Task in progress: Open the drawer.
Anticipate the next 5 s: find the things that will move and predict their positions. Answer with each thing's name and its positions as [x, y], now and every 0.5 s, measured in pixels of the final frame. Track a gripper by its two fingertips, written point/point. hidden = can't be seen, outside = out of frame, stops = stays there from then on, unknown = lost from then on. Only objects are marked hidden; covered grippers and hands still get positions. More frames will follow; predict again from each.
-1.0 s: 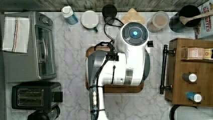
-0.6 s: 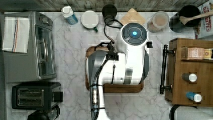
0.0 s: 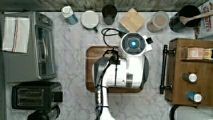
wooden drawer with black handle: [189, 71] [189, 71] [189, 71] [189, 71] [189, 71] [189, 71] [189, 71] [189, 71] [189, 71] [187, 71] [179, 70]
gripper: [135, 59]/[119, 53] [156, 61]/[140, 58] [178, 69]/[162, 65] [177, 72]/[161, 67] [173, 65]/[158, 62] [172, 68]/[158, 65] [168, 69]/[154, 66] [167, 69]/[153, 66] [166, 69]/[152, 67] [164, 71]/[150, 69] [156, 71]/[143, 68]

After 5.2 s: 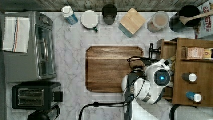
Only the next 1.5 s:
wooden drawer with black handle: [175, 70] [161, 70] [159, 70] [157, 70]
gripper: [151, 70]/[138, 67] [134, 68]/[121, 66] [132, 68]/[119, 66] [132, 68]/[119, 66]

